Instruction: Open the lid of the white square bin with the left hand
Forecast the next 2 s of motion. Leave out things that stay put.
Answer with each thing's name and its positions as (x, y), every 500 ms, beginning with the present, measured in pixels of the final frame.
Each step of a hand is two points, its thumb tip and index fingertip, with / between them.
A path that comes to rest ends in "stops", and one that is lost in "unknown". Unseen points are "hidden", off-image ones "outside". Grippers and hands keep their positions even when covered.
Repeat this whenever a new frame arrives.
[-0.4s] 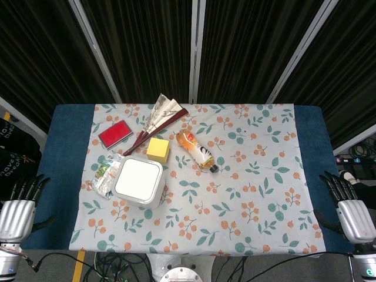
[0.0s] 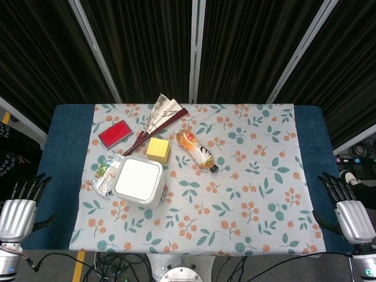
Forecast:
white square bin lid: (137, 179) (137, 179) (137, 179) (138, 174) (140, 159)
left robot hand: (56, 216)/(51, 177) (98, 210)/(109, 177) (119, 209)/(136, 186) (107, 204)/(119, 175) (75, 193)/(73, 156)
right robot hand: (313, 210)/(318, 176) (303, 209)/(304, 175) (304, 209)/(305, 175) (306, 209)/(308, 175) (308, 209)/(312, 175)

